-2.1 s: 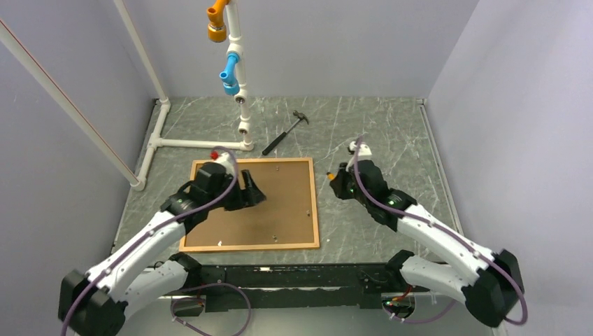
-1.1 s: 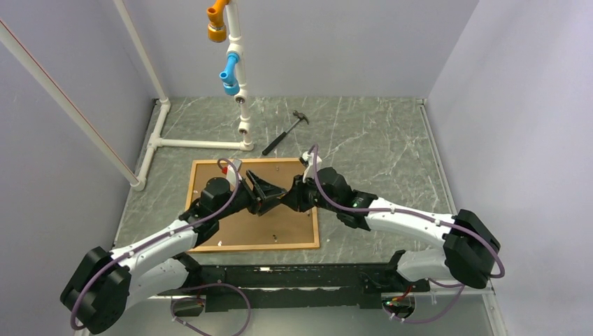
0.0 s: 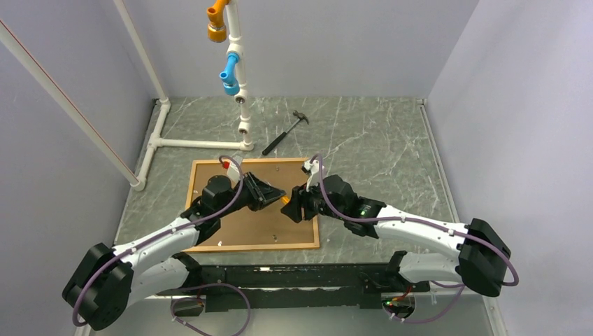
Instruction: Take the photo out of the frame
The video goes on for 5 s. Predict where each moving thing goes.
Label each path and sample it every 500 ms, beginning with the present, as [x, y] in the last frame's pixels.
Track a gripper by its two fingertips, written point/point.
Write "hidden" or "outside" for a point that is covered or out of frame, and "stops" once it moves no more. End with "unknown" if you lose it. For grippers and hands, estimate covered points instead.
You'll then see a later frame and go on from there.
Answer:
orange-handled screwdriver: [282, 196] [281, 209] [289, 228] [291, 229] [286, 226] [277, 213] [276, 195] [274, 192] [265, 194] [221, 190] [210, 184]
robot's left gripper: [282, 194]/[284, 192] [282, 206]/[285, 207] [292, 224]/[294, 227] [294, 225]/[295, 227] [289, 222]/[293, 228] [268, 207]/[281, 215] [261, 209]/[276, 213] [269, 202]/[275, 204] [265, 201]/[267, 202] [226, 189]/[229, 189] [213, 187]/[216, 187]
robot's right gripper: [282, 209]/[293, 202] [293, 198]/[299, 191] [286, 201]/[287, 199] [284, 208]/[284, 207] [281, 207]/[281, 206] [277, 192]/[277, 193] [278, 180]/[278, 181] [276, 181]/[276, 182] [273, 180]/[277, 185] [293, 187]/[308, 185] [305, 195]/[317, 191]

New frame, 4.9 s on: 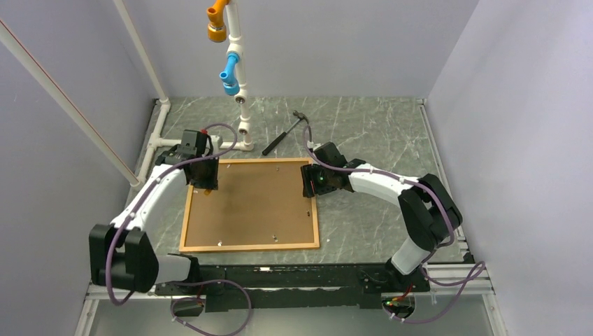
orange-handled screwdriver: [209, 186] [213, 173] [214, 173] [217, 174] [217, 174] [219, 174] [218, 175] [194, 194] [193, 198] [194, 202] [196, 203]
robot's left gripper: [213, 187]/[216, 187] [215, 171]/[218, 172] [216, 173]/[219, 174] [218, 176]/[221, 176] [218, 174]/[221, 175] [223, 175]/[225, 176] [222, 177]/[225, 178] [195, 192]/[198, 191] [187, 207]/[190, 205] [193, 204]/[196, 202] [196, 207]/[199, 205]

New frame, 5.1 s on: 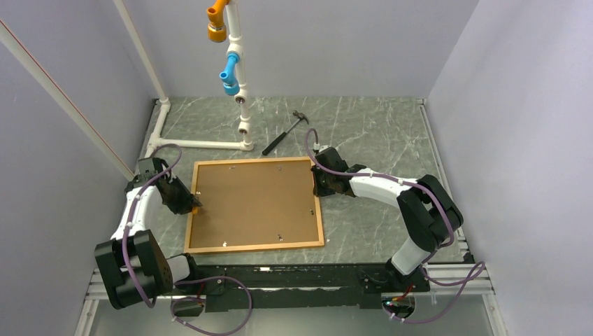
wooden picture frame: [254, 203] [254, 203] [254, 202] [254, 202] [254, 202] [254, 202] [267, 198] stops
orange-handled screwdriver: [196, 203] [197, 202] [199, 200] [199, 197] [207, 194] [223, 206] [239, 210] [255, 208] [270, 204] [277, 198] [276, 196]
robot's left gripper: [197, 207]/[200, 205] [198, 205]/[200, 203] [201, 203]/[203, 200] [200, 197]/[202, 195] [209, 193]/[212, 191] [226, 204]/[228, 203] [240, 210]/[243, 209] [260, 213]/[263, 212] [275, 203]/[277, 202] [281, 199]/[282, 199] [281, 197]/[281, 198]
robot's right gripper: [316, 192]/[318, 191] [315, 192]/[318, 191] [315, 192]/[318, 191] [315, 192]/[318, 191] [314, 193]/[320, 191] [315, 192]/[323, 191] [326, 183]/[332, 182] [300, 179]/[319, 170] [273, 202]/[290, 191] [281, 183]/[287, 182] [276, 183]/[276, 183]

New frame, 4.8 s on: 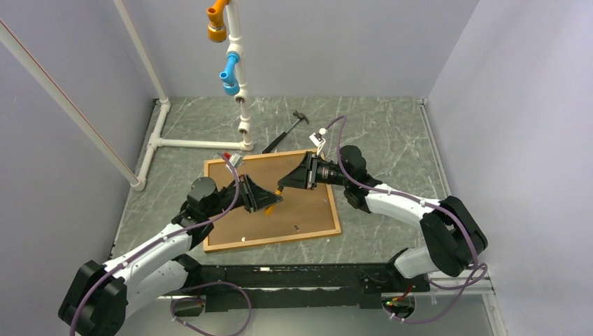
orange-handled screwdriver: [277, 195] [275, 198] [273, 199] [269, 199] [251, 196] [243, 192] [241, 191] [251, 190] [261, 222] [263, 236] [259, 235]
robot's left gripper: [281, 197]/[282, 197] [276, 200]/[281, 202] [270, 196]/[280, 200] [276, 197]/[277, 197] [252, 192]/[252, 191] [247, 189]/[247, 188] [245, 188]/[244, 187] [241, 199]/[242, 186] [203, 208]/[227, 194] [194, 221]/[217, 207] [199, 223]/[220, 208]
robot's right gripper: [278, 182]/[280, 183] [272, 185]/[273, 185] [269, 186]/[269, 186] [265, 185]/[269, 184] [267, 189]/[273, 189] [247, 202]/[257, 193] [242, 204]/[250, 197] [252, 199]/[254, 197] [273, 230]/[274, 228] [277, 240]/[278, 237] [272, 239]/[273, 236]

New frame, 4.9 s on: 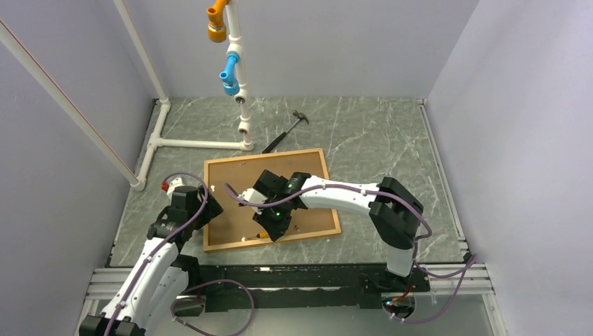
orange-handled screwdriver: [260, 235] [256, 235] [251, 232] [252, 216] [284, 190] [355, 161] hidden [362, 130] stops
robot's left gripper: [197, 221]/[219, 206] [201, 226]/[221, 210] [204, 224]/[223, 207] [205, 224]/[224, 207] [202, 222]/[222, 206] [202, 218]/[223, 203] [205, 215]/[225, 201] [204, 216]/[224, 202] [205, 215]/[225, 201] [215, 216]/[234, 202] [216, 219]/[234, 203]
robot's right gripper: [273, 239]/[275, 236] [268, 240]/[270, 237] [263, 238]/[264, 235] [263, 226]/[265, 223] [286, 200]/[289, 199] [357, 169]/[360, 170] [368, 133]/[371, 134] [362, 132]/[367, 133] [356, 129]/[371, 130] [302, 176]/[318, 170] [276, 237]/[282, 221]

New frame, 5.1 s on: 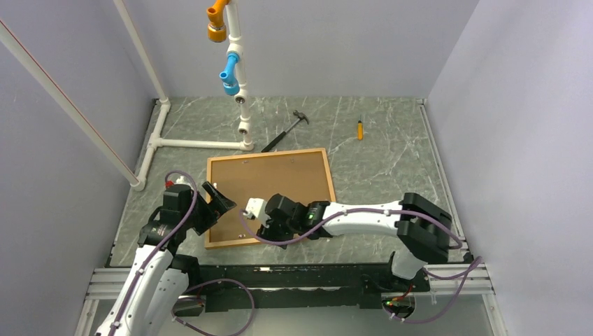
robot's left gripper: [216, 220]/[234, 204] [220, 226]/[234, 205] [210, 230]/[223, 206] [181, 199]/[202, 183] [170, 177]/[200, 174] [213, 171]/[235, 179] [269, 200]/[283, 224] [283, 216]/[291, 245] [290, 234]/[292, 265] [283, 229]/[283, 250] [279, 227]/[279, 233]
robot's right gripper: [272, 241]/[277, 226] [275, 241]/[276, 234] [272, 241]/[272, 240] [271, 248]/[271, 247] [269, 253]/[271, 241] [303, 222]/[320, 213] [336, 243]/[352, 245] [336, 244]/[340, 245] [339, 238]/[340, 238] [337, 238]/[339, 238] [334, 228]/[341, 230]

